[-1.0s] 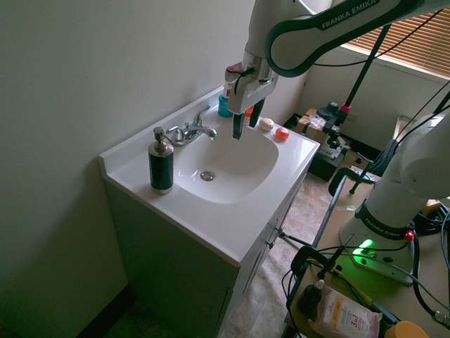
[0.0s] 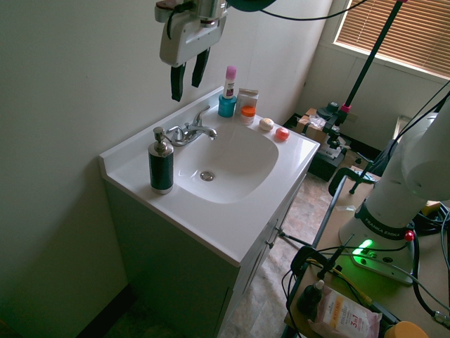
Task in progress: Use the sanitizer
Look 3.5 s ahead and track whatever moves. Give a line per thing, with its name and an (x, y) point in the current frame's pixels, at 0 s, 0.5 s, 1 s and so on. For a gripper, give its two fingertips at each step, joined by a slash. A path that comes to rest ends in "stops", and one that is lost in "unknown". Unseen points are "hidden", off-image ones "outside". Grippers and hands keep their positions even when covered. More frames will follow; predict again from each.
robot gripper: (176, 100)/(195, 86) (170, 109)/(184, 99) (164, 118)/(173, 113) (159, 127)/(162, 125) (160, 129)/(163, 128) (160, 132)/(164, 130) (163, 135)/(167, 133) (188, 106)/(191, 106)

